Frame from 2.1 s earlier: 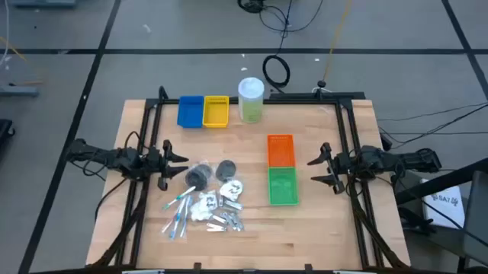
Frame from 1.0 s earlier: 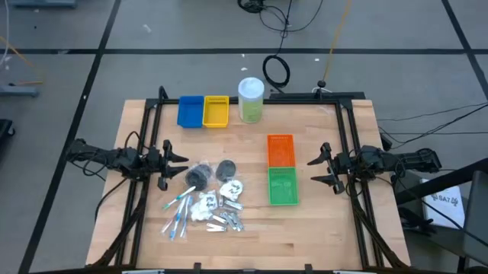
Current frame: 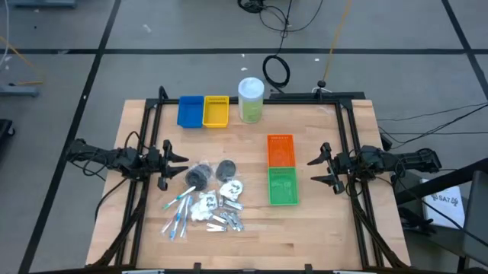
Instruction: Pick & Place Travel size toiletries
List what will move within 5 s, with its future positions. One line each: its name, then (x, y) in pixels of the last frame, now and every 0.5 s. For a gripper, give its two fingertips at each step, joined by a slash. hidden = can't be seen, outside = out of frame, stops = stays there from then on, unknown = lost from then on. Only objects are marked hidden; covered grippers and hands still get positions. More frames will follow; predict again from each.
robot's left gripper: (190, 161)/(189, 168) (190, 161)/(189, 168) (190, 161)/(189, 168) (190, 161)/(189, 168) (190, 161)/(189, 168) (190, 161)/(189, 168) (189, 159)/(188, 165) (195, 159)/(196, 166) (192, 160)/(196, 173) (196, 168)/(197, 178) (197, 173)/(197, 173)

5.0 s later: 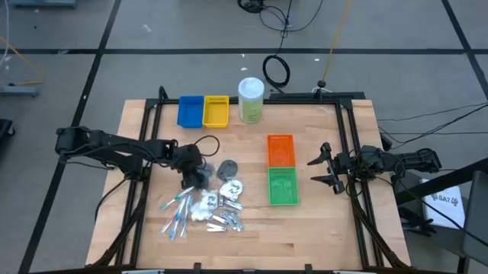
bagged steel scourer: (198, 180) (199, 177) (200, 177) (200, 179) (201, 178) (203, 177) (198, 166) (196, 137) (195, 120) (192, 118) (188, 116)
robot's left gripper: (197, 173)/(197, 173) (199, 166)/(199, 167) (193, 160)/(195, 168) (185, 166)/(191, 175) (187, 171)/(192, 180) (189, 179)/(190, 179) (198, 174)/(198, 174) (200, 147)/(200, 147) (181, 109)/(181, 109) (191, 110)/(191, 110) (190, 111)/(191, 112)

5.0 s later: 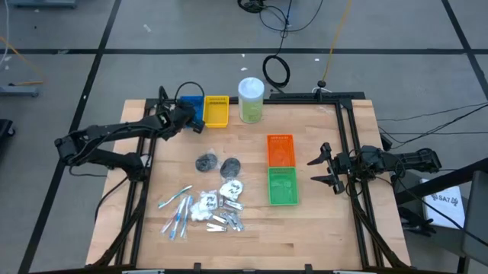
bagged steel scourer: (207, 162) (207, 162) (207, 162) (207, 162) (208, 161) (208, 161) (209, 160) (211, 152) (205, 129) (188, 105) (191, 110)
robot's left gripper: (190, 111)/(191, 112) (194, 113)/(202, 119) (206, 142)/(210, 151) (202, 151)/(206, 162) (201, 154)/(204, 164) (201, 156)/(203, 164) (202, 159)/(202, 160) (204, 151)/(204, 151) (200, 126)/(200, 126) (185, 104)/(185, 104) (185, 110)/(185, 110)

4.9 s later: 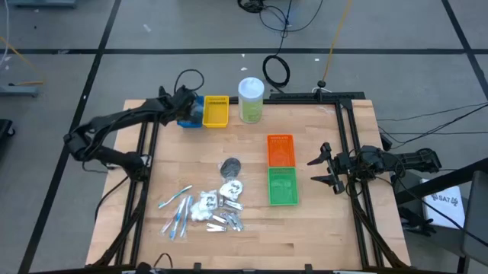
robot's left gripper: (187, 110)/(187, 110) (183, 115)/(183, 115) (184, 116)/(187, 117) (184, 113)/(194, 117) (186, 110)/(196, 114) (181, 106)/(191, 110) (190, 115)/(199, 119) (187, 105)/(195, 109) (210, 129)/(215, 136) (222, 157)/(222, 167) (224, 163)/(225, 172)

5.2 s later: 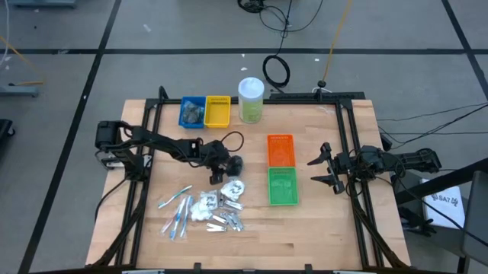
bagged steel scourer: (233, 166) (232, 158) (230, 147) (205, 115) (191, 105) (189, 107) (190, 109) stops
robot's left gripper: (224, 164)/(225, 173) (224, 167)/(224, 167) (223, 147)/(223, 147) (196, 113)/(196, 113) (185, 111)/(185, 111) (185, 110)/(185, 110) (187, 111)/(187, 111) (183, 112)/(183, 112) (186, 115)/(186, 115) stops

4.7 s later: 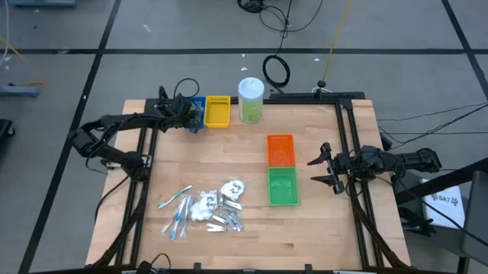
teal and white toothbrush: (175, 196) (175, 196) (175, 196) (175, 196) (175, 196) (175, 196) (175, 196) (176, 196) (180, 187) (199, 154) (212, 118)
robot's left gripper: (187, 118)/(188, 119) (185, 114)/(189, 116) (190, 111)/(196, 116) (194, 156)/(192, 162) (172, 178)/(175, 184) (166, 185)/(169, 191) (173, 191)/(175, 197) (175, 195)/(177, 199) (184, 188)/(184, 189) (208, 146)/(209, 146) (208, 97)/(208, 98)

